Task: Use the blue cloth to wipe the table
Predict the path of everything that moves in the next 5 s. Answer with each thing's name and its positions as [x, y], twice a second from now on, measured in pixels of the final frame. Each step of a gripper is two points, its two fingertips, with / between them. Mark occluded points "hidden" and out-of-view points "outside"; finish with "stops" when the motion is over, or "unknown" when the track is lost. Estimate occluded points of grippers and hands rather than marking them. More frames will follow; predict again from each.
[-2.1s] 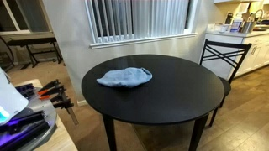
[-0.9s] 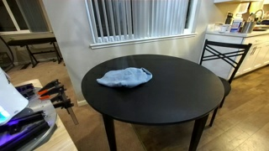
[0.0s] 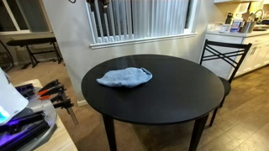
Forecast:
blue cloth: [125, 78] [125, 78] [125, 78] [125, 78] [125, 78] [125, 78] [125, 78] [125, 77] [117, 75] [109, 72] [116, 73]
gripper: [104, 13]/[94, 12] [122, 33]/[112, 31] [120, 41]/[110, 38] [119, 41]/[110, 38] [123, 59]/[114, 56] [130, 76]/[122, 72] [132, 77]/[125, 75] [130, 78]/[127, 77] [120, 75]/[119, 75] [109, 72]/[107, 72] [119, 72]/[118, 72]

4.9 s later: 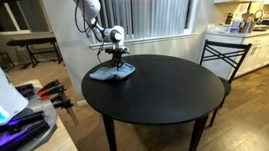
blue cloth: [113, 72] [138, 77] [155, 89] [141, 87] [118, 79] [112, 74] [114, 69] [133, 70] [147, 71] stops
gripper: [116, 72]/[115, 72] [140, 77]/[138, 76] [158, 89]/[156, 88] [144, 88]/[142, 87] [121, 80]/[119, 80] [108, 74]/[106, 74] [118, 69]/[116, 69] [141, 69]/[139, 69] [150, 72]/[148, 72] [149, 71]/[143, 70] [148, 66]/[138, 65]

